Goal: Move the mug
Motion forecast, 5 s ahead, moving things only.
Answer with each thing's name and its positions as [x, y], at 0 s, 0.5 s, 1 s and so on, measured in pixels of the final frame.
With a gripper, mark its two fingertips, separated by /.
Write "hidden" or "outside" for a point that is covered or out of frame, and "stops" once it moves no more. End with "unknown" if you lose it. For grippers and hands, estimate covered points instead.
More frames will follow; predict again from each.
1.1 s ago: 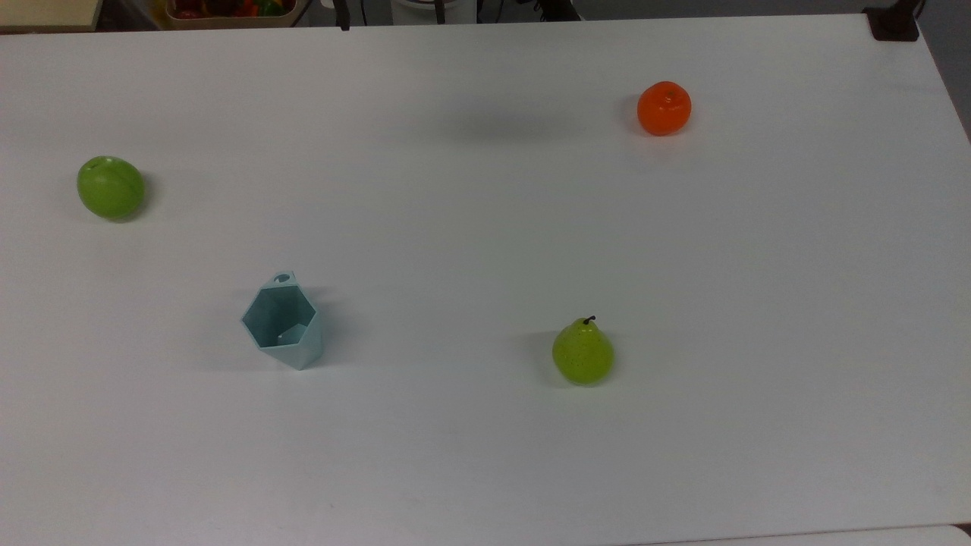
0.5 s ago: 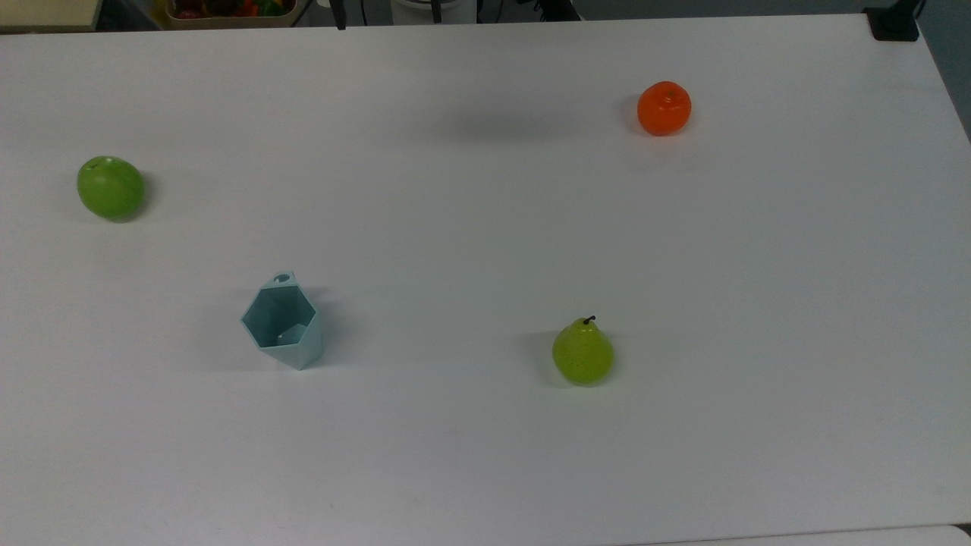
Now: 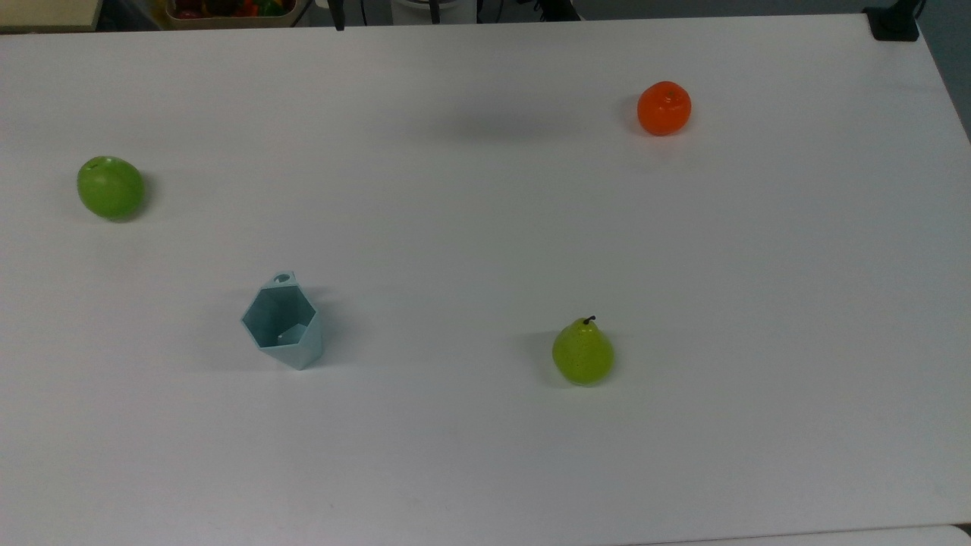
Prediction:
gripper: [344, 24]/[430, 17] [301, 86]/[384, 85] [250, 167]/[329, 170] [237, 222]/[307, 223] [245, 255]/[302, 256] [254, 268]/[309, 269] [262, 292]/[312, 292] [277, 297]/[310, 297] [285, 298]/[302, 298] [284, 298]/[302, 298] [269, 282]/[288, 282]

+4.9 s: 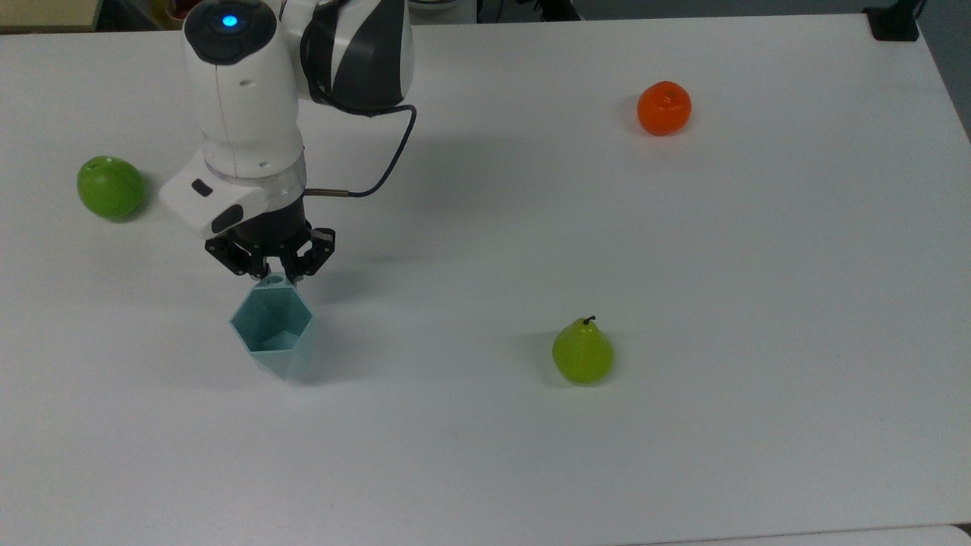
light blue hexagonal mug: [275, 326] [269, 243] [333, 136] [376, 94] [385, 136] [385, 161] stops
gripper: [271, 289]/[290, 289] [268, 213]/[289, 214] [321, 88]/[342, 86] [365, 55]/[384, 53] [377, 105]/[394, 103] [378, 130]/[393, 129] [377, 134]/[393, 133] [368, 134]/[402, 132] [351, 102]/[415, 98] outside outside

